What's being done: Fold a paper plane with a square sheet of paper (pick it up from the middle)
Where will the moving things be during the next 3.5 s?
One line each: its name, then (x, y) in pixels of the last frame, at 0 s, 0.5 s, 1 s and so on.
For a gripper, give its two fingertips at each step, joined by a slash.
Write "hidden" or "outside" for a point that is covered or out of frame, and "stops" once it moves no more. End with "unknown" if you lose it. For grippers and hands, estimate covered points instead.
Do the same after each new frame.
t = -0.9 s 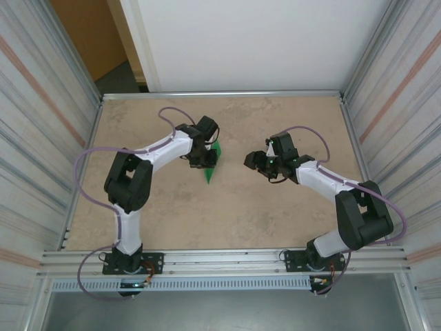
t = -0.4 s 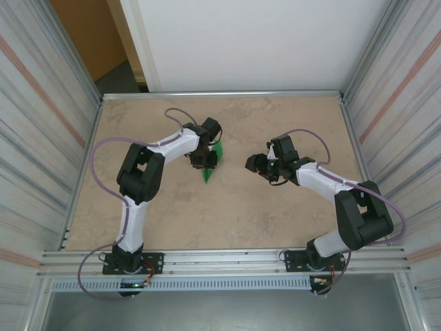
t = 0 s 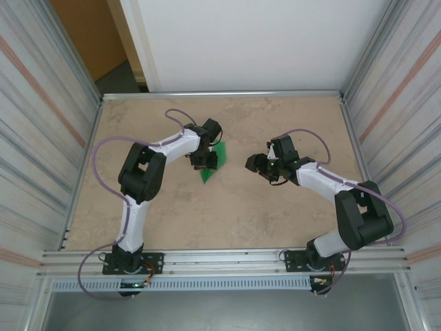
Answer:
green paper plane: (212, 159) (212, 158) (209, 152) (207, 149) stops
robot's left gripper: (204, 169)/(212, 170) (202, 166)/(213, 166) (201, 161)/(212, 160) (189, 145)/(203, 141) (132, 163)/(157, 156) (119, 173)/(143, 167) (131, 159)/(155, 159) (136, 157)/(158, 158)
robot's right gripper: (247, 165)/(257, 171) (247, 165)/(257, 171) (247, 165)/(257, 171) (261, 147)/(279, 154) (315, 151)/(339, 162) (314, 158)/(338, 166) (300, 151)/(323, 156) (297, 151)/(319, 155)

